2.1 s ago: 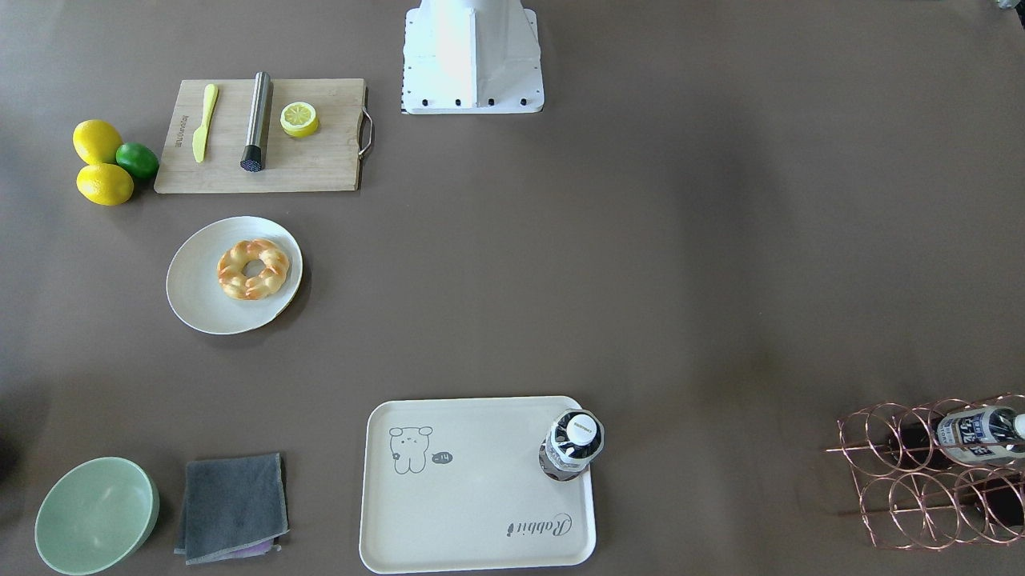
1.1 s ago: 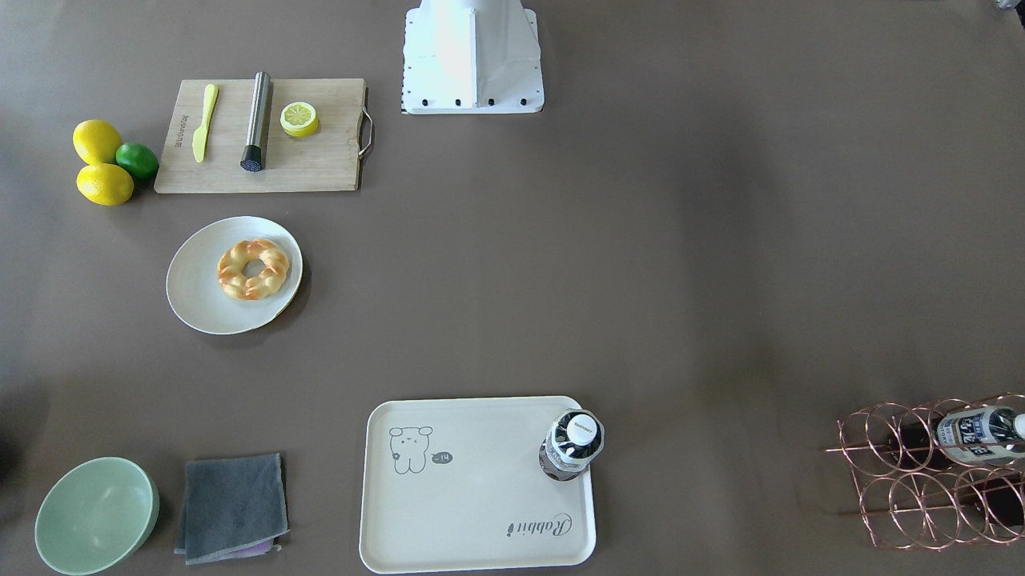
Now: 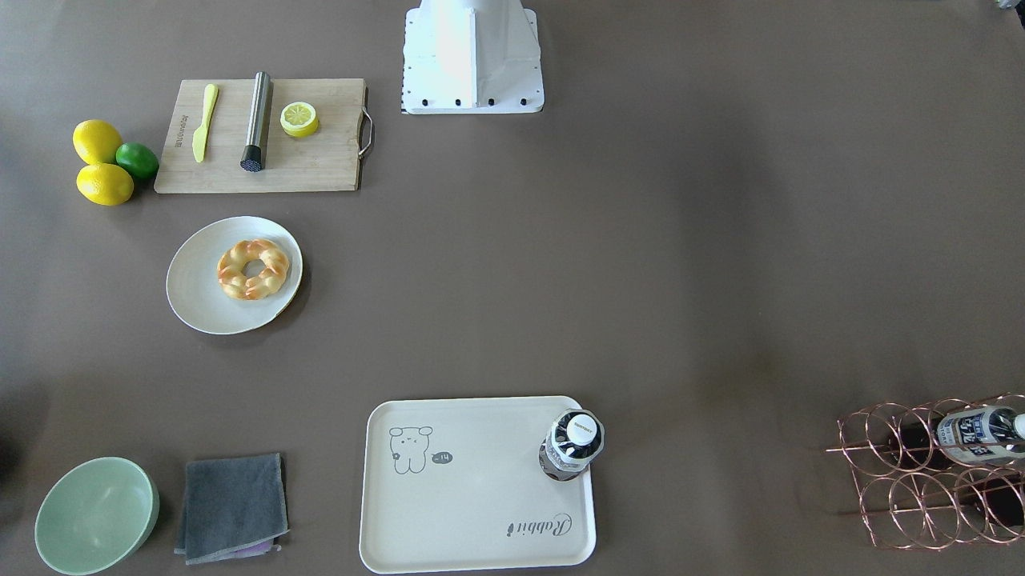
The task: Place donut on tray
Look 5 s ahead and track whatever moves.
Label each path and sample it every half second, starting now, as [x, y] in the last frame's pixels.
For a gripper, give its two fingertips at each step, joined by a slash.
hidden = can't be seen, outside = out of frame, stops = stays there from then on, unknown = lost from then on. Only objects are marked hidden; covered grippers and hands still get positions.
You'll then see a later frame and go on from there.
white round plate: [234, 275] [234, 275] [234, 275] [234, 275] [234, 275] [234, 275] [234, 275] [234, 275] [235, 276] [240, 277] [206, 280]
golden twisted donut: [253, 269] [253, 269] [253, 269] [253, 269] [253, 269] [253, 269] [253, 269] [253, 269] [255, 269] [259, 270] [231, 272]
black robot gripper: outside outside outside outside outside outside [170, 253]/[173, 274] [183, 251]/[185, 272] [190, 255]/[191, 271] [188, 269]/[187, 274] [149, 268]/[146, 273]

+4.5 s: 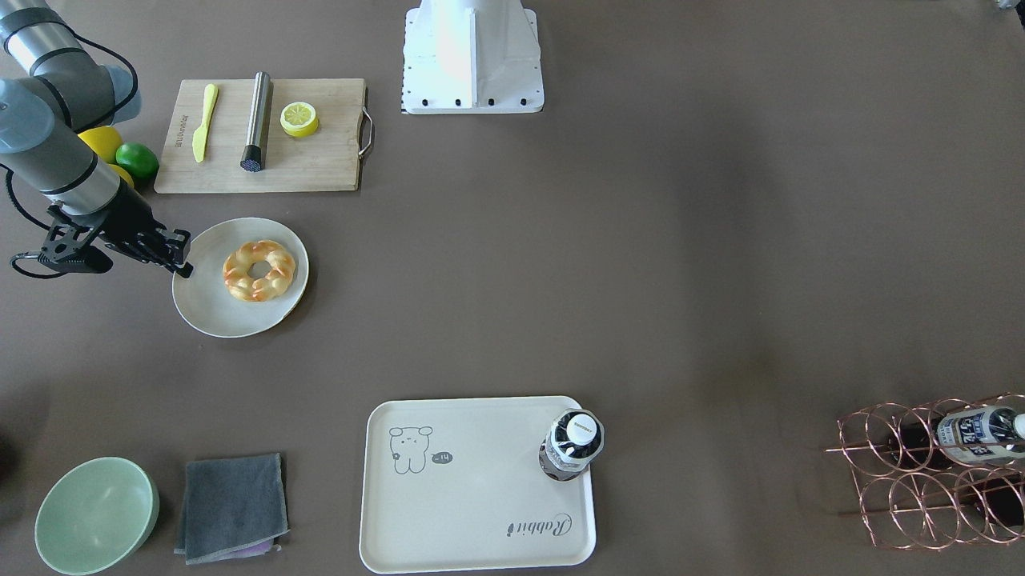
white round plate: [240, 277] [207, 280] [200, 305] [254, 365] [352, 432] [429, 483] [441, 482] stops
golden twisted donut: [259, 270] [231, 272] [228, 297] [282, 358] [377, 428] [451, 481] [462, 479] stops
black robot gripper: [189, 269]/[187, 274] [150, 268]/[147, 273] [139, 288]/[136, 293] [195, 340]/[192, 345] [299, 396]/[294, 400] [380, 438]/[375, 441] [393, 437]/[390, 440] [406, 427]/[403, 440] [331, 395]/[331, 417] [204, 355]/[206, 382] [94, 327]/[89, 356]

